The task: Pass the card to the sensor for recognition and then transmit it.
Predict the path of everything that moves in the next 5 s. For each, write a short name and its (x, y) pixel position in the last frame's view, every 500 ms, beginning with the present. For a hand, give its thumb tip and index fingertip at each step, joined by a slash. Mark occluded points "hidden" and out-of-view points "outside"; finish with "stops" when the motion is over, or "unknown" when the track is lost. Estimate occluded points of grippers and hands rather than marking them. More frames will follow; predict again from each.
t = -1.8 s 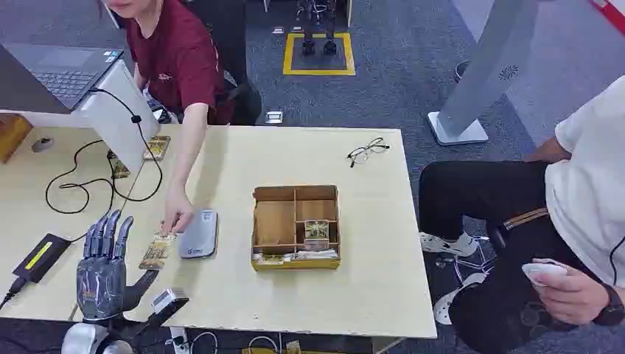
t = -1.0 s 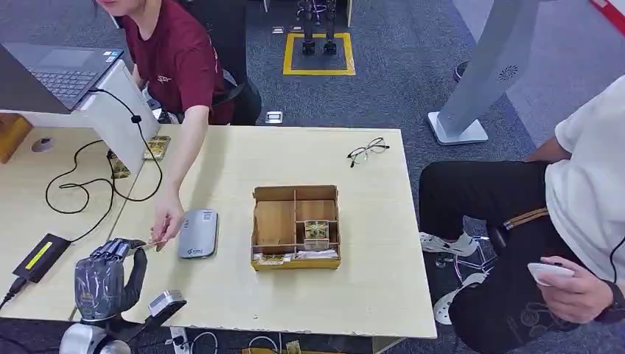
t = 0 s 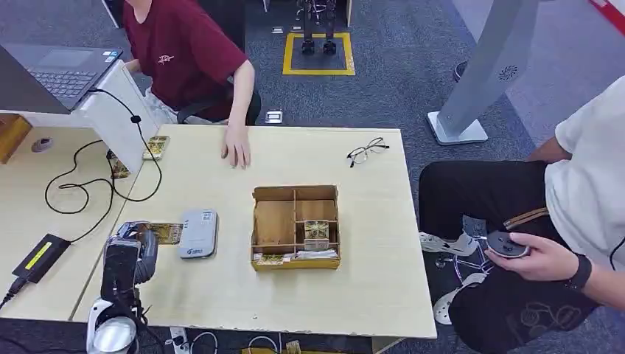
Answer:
yellow picture card: (161, 233) (177, 227) (189, 228) (189, 233) (190, 236) (185, 214) (179, 193) (155, 169) (149, 167) (173, 155) (181, 149)
white handheld controller: (512, 247) (487, 245) (468, 248) (465, 254) (489, 230) (475, 221) (462, 212) (457, 209) (462, 208) (532, 202) hidden
robot hand: (150, 233)/(145, 225) (168, 226)/(163, 218) (182, 227)/(176, 218) (182, 231)/(177, 220) (182, 234)/(176, 223) (178, 214)/(175, 205) (174, 194)/(175, 186) (152, 170)/(151, 162) (149, 171)/(148, 162) (173, 182)/(141, 148) (218, 253)/(200, 203)
right hand of person in red (as seen in image): (223, 156)/(232, 166) (207, 138)/(213, 145) (137, 68)/(131, 65) (128, 64)/(119, 56) (128, 58)/(119, 48) (152, 92)/(153, 98) (176, 126)/(187, 148) (169, 154)/(178, 190) (159, 162)/(156, 172) (177, 148)/(181, 155) (180, 130)/(188, 137)
left hand of person in red (as seen in image): outside outside (103, 43)/(106, 53) (109, 47)/(110, 55) (109, 43)/(109, 53) (120, 60)/(118, 68) (131, 76)/(127, 84) (136, 79)/(131, 87) (138, 83)/(133, 90) (136, 82)/(131, 88) (113, 59)/(113, 67)
hand of person in white: (511, 236)/(486, 252) (484, 233)/(464, 250) (463, 236)/(446, 254) (459, 243)/(444, 261) (487, 214)/(467, 231) (471, 207)/(455, 223) (454, 200)/(442, 214) (447, 199)/(439, 213) (463, 192)/(444, 203) (533, 187)/(511, 191) (563, 192)/(542, 191)

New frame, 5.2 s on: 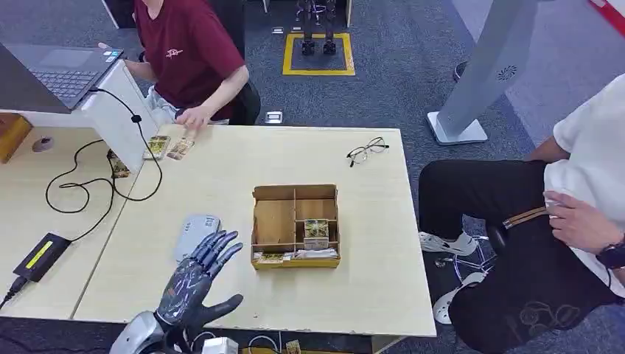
divided cardboard box: (296, 228) (296, 228) (296, 228) (296, 228) (296, 228) (296, 228) (296, 228) (296, 228) (296, 228) (290, 236) (287, 238)
white handheld controller: hidden (533, 209) (526, 205) (520, 196) (511, 193) (502, 193) (495, 196) (491, 200) (492, 200) (514, 177) (505, 169)
robot hand: (241, 297)/(241, 244) (248, 324)/(262, 278) (251, 305)/(262, 262) (261, 292)/(268, 247) (269, 289)/(274, 242) (275, 288)/(279, 241) (280, 282)/(282, 234) (281, 276)/(281, 227) (277, 267)/(278, 239) (274, 258)/(278, 251) (254, 223)/(258, 218)
right hand of person in red (as seen in image): (178, 121)/(186, 129) (133, 64)/(125, 53) (132, 63)/(123, 54) (133, 61)/(122, 57) (132, 61)/(122, 57) (132, 62)/(122, 56) (184, 110)/(186, 114) (218, 154)/(230, 157) (220, 172)/(235, 182) (222, 175)/(237, 186) (218, 165)/(236, 178)
left hand of person in red (as seen in image): (99, 44)/(103, 54) outside outside (117, 48)/(114, 55) (118, 47)/(114, 55) (118, 46)/(114, 55) outside outside outside outside outside
hand of person in white: (564, 196)/(545, 194) (535, 199)/(516, 201) (527, 195)/(507, 197) (523, 186)/(503, 185) (515, 183)/(494, 182) (507, 183)/(484, 181) (502, 186)/(478, 186) (499, 189)/(476, 191) (501, 190)/(476, 193) (525, 168)/(498, 170) (513, 160)/(488, 163)

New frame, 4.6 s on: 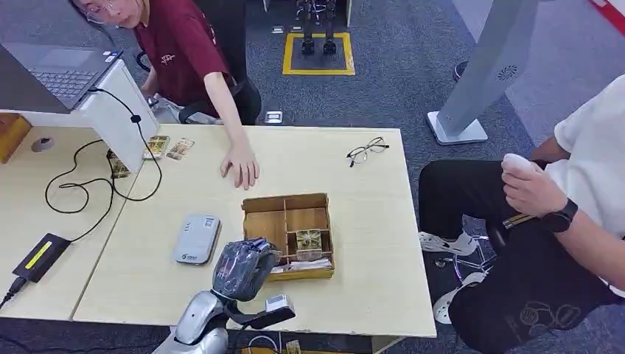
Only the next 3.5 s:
yellow picture card: hidden hidden hidden (197, 137) (200, 142) (190, 147) (184, 151) (185, 152)
white handheld controller: (520, 171) (501, 169) (483, 166) (470, 169) (477, 191) hidden hidden hidden
robot hand: (273, 256)/(278, 253) (249, 215)/(253, 209) (225, 173)/(227, 165) (206, 141)/(207, 129) (206, 147)/(204, 128) (163, 170)/(145, 132) outside outside
right hand of person in red (as seen in image): (223, 175)/(237, 186) (217, 162)/(236, 176) (212, 149)/(234, 167) (208, 139)/(230, 160) (210, 141)/(214, 161) (194, 142)/(198, 160) (163, 108)/(162, 110) (139, 73)/(130, 64)
hand of person in white: (531, 162)/(503, 164) (509, 160)/(484, 163) (486, 157)/(466, 161) (470, 160)/(453, 165) (482, 183)/(461, 186) outside outside outside

